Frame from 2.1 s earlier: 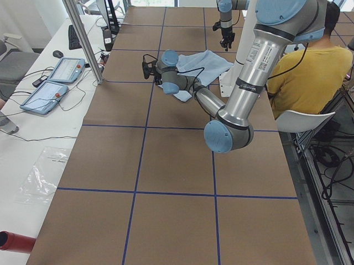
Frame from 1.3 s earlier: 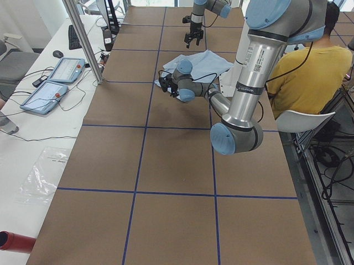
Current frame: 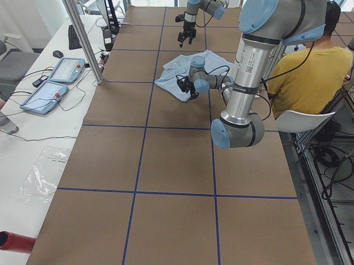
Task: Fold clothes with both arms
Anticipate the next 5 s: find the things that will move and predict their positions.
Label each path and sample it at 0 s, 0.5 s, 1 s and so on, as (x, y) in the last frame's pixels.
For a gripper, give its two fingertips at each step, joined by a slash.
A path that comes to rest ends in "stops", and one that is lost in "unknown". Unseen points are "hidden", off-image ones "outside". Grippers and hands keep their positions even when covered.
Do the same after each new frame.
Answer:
light blue shirt: (194, 73) (190, 75) (184, 78) (173, 85) (171, 85) stops
robot's left gripper: (191, 100)/(187, 93) (186, 98)/(185, 98) (163, 97)/(163, 97) (135, 99)/(135, 99) (130, 101)/(130, 98) (138, 105)/(138, 97) stops
robot's right gripper: (181, 48)/(190, 45) (181, 49)/(189, 46) (181, 49)/(189, 46) (180, 50)/(189, 47) (179, 55)/(187, 52) (193, 68)/(194, 61) (197, 72)/(194, 65) (198, 79)/(194, 70) (199, 80)/(194, 72) (196, 75)/(191, 67) (196, 63)/(191, 55)

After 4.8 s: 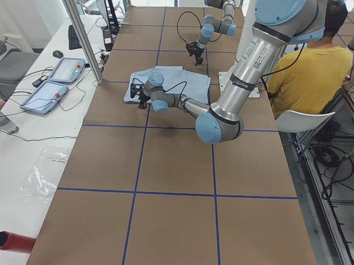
robot's right gripper: (196, 66)/(191, 58) (194, 64)/(192, 55) (191, 69)/(195, 65) (194, 72)/(202, 71) (199, 73)/(207, 73) (203, 75)/(211, 75) (204, 77)/(212, 77) stops

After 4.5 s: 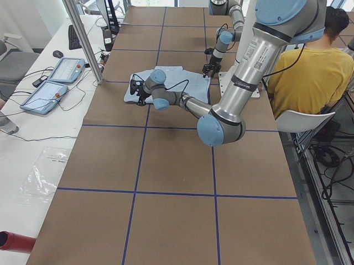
robot's left gripper: (138, 104)/(138, 96) (138, 104)/(138, 96) (138, 104)/(138, 96) (140, 103)/(139, 95) (163, 100)/(162, 92) (192, 101)/(189, 93) (203, 104)/(200, 96) (207, 104)/(203, 98) (205, 102)/(205, 101) (205, 101)/(205, 101) (206, 90)/(206, 90)
robot's right gripper: (204, 78)/(211, 78) (205, 78)/(211, 78) (206, 79)/(208, 79) (206, 78)/(206, 78) (206, 77)/(206, 77) (206, 76)/(206, 76) (206, 76)/(206, 76) (207, 77)/(207, 77) (207, 77)/(207, 77) (207, 77)/(207, 77) (206, 72)/(206, 72)

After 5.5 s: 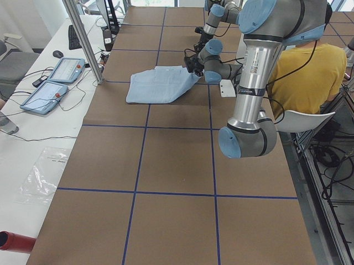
light blue shirt: (163, 83) (158, 83) (155, 83) (152, 84) (151, 84) stops
robot's left gripper: (192, 72)/(192, 72) (164, 72)/(164, 72) (145, 80)/(145, 80) (135, 86)/(135, 86) (133, 91)/(133, 91) (131, 93)/(131, 93) (129, 95)/(129, 95) (126, 101)/(126, 95) (119, 107)/(120, 100) (121, 121)/(123, 113) (120, 132)/(127, 119)
robot's right gripper: (197, 61)/(197, 61) (175, 59)/(175, 59) (155, 67)/(155, 67) (143, 69)/(143, 69) (140, 71)/(140, 71) (139, 72)/(139, 72) (138, 72)/(139, 72) (136, 70)/(142, 69) (135, 61)/(142, 58) (141, 45)/(145, 40) (148, 26)/(150, 21)

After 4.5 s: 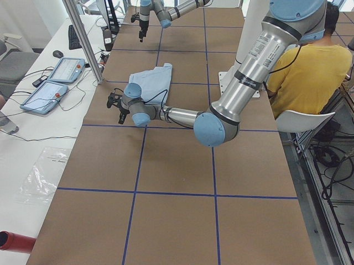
robot's left gripper: (121, 122)/(123, 113) (120, 133)/(128, 121) (130, 144)/(139, 131) (139, 155)/(148, 141) (141, 153)/(151, 139) (141, 151)/(150, 137) (138, 144)/(148, 130) (136, 141)/(147, 127) (136, 141)/(147, 128) stops
robot's right gripper: (142, 43)/(145, 38) (149, 25)/(150, 20) (155, 15)/(156, 10) (163, 15)/(163, 11) (165, 18)/(165, 13) stops

